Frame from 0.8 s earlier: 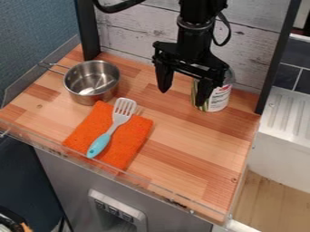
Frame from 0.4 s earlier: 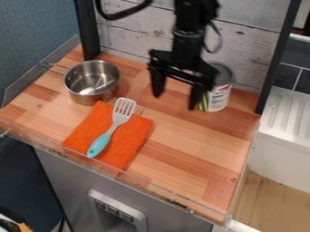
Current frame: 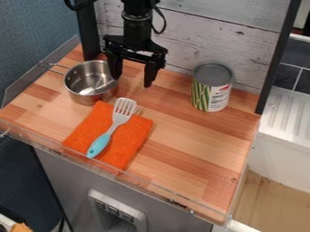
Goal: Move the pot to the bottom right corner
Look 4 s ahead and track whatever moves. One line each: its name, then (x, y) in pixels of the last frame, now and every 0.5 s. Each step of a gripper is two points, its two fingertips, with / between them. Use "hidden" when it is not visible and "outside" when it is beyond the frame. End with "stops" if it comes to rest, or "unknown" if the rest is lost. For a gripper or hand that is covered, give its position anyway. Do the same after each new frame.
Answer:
small steel pot: (90, 82) (90, 82) (90, 81) (96, 76) (143, 81) (193, 117) (188, 127) (184, 136) (181, 142)
black robot gripper: (116, 79)/(147, 87) (111, 86)/(134, 93) (109, 89)/(123, 93) (120, 84)/(125, 85) (170, 94)/(175, 96) (217, 136)/(223, 139) (209, 143)/(219, 150) (201, 150)/(215, 161) (196, 154)/(212, 167)

